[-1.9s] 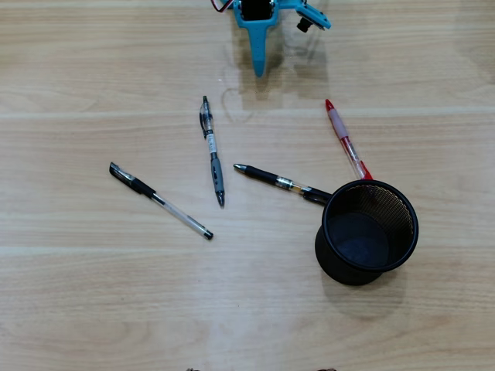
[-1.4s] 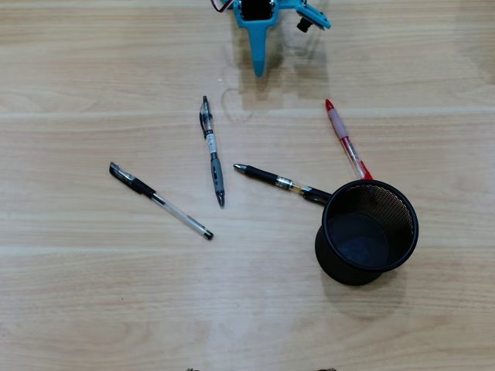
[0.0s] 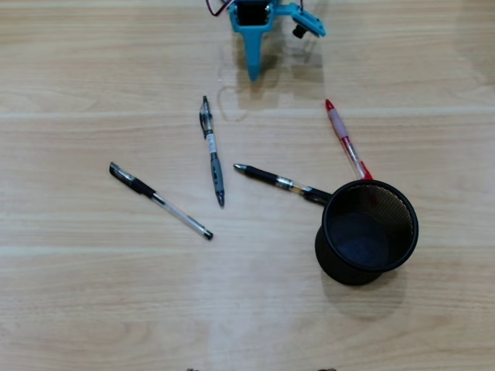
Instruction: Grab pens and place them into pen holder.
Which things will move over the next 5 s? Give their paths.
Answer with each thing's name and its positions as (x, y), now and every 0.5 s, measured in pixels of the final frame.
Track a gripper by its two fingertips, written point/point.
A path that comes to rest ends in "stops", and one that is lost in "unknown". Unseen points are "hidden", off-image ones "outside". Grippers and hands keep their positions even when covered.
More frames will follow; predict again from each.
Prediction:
clear pen with black cap: (161, 201) (161, 201) (161, 201) (161, 201) (165, 194) (176, 177) (181, 160) (213, 168) (298, 158) (326, 152) (322, 171)
gripper: (253, 72)/(253, 79) (237, 58)/(230, 59) (177, 145)/(158, 167) (169, 170)/(154, 192) (162, 186)/(149, 204) (170, 145)/(166, 148) (151, 128)/(146, 131) (194, 145)/(190, 147) (266, 136)/(264, 139) (296, 139)/(298, 141) (293, 172)/(296, 174)

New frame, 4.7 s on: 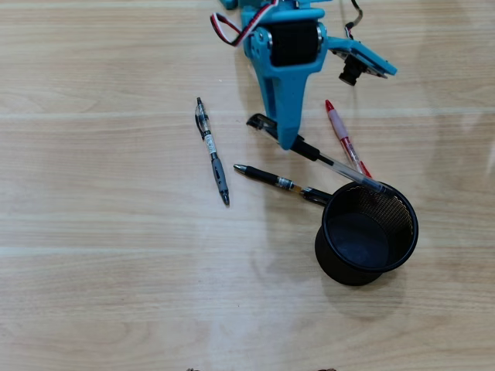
clear pen with black cap: (319, 156) (325, 182) (336, 207) (348, 232) (350, 237) stops
pen with gray grip: (213, 151) (213, 151) (213, 151) (213, 151) (213, 151) (213, 151) (212, 150) (226, 146) (333, 164) (433, 210) (410, 223)
gripper: (283, 149)/(286, 151) (298, 180)/(301, 182) (313, 202)/(328, 210) (269, 171)/(283, 185) (244, 123)/(224, 137) (231, 140)/(212, 153) (218, 139)/(199, 150) (195, 144)/(191, 146) (337, 161)/(331, 163) (430, 220)/(425, 223) (406, 228)/(393, 236)

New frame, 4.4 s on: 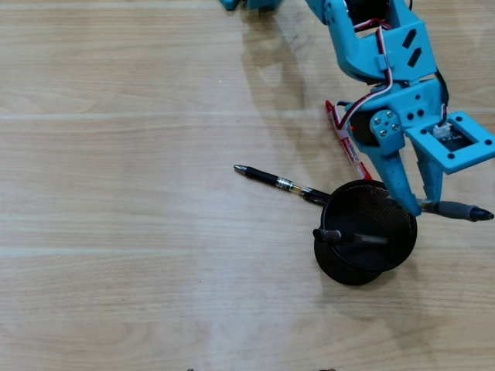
pen with gray grip: (438, 207) (415, 221) (391, 234) (377, 242) (377, 242) (377, 242) (377, 242) (377, 242) (377, 242) (378, 245) (375, 248)
black retractable pen: (288, 185) (288, 185) (288, 185) (289, 183) (291, 179) (293, 174) (313, 180) (360, 201) (407, 222) (427, 247) (413, 256)
gripper: (432, 214)/(426, 217) (406, 228)/(398, 231) (392, 187)/(383, 196) (240, 149)/(236, 163) (261, 164)/(258, 179) (262, 159)/(260, 173) (252, 150)/(250, 154) (207, 117)/(202, 120) (348, 175)/(343, 178) (404, 237)/(398, 239) (390, 245)/(385, 248)

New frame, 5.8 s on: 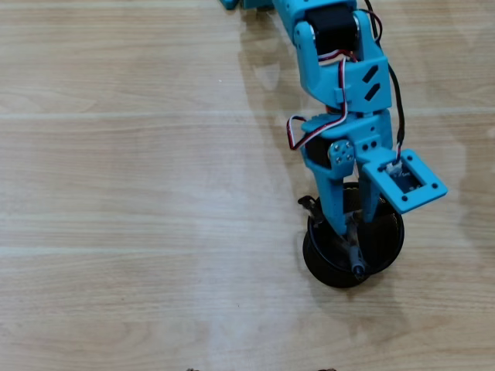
black retractable pen: (389, 197) (375, 226) stops
red pen: hidden (350, 145) (350, 145) (352, 146) (361, 150) (429, 130) (384, 194) (372, 207) (358, 221) stops
gripper: (364, 231)/(350, 239) (322, 130)/(312, 140) (343, 101)/(330, 109) (361, 143)/(350, 150) (363, 145)/(359, 147) (429, 129)/(423, 131) (389, 202)/(382, 204) (376, 206)/(367, 209) (377, 187)/(362, 189) (269, 76)/(265, 80) (267, 65)/(266, 68)

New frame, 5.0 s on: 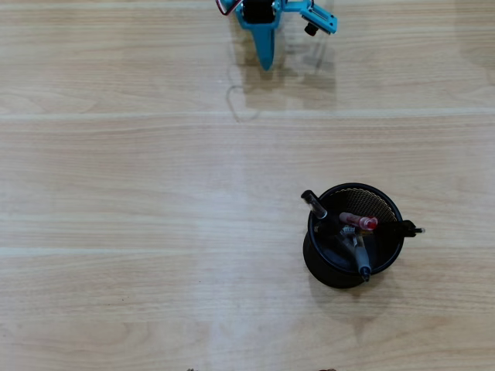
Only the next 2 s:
gripper: (267, 65)/(266, 68) (276, 63)/(275, 64) stops

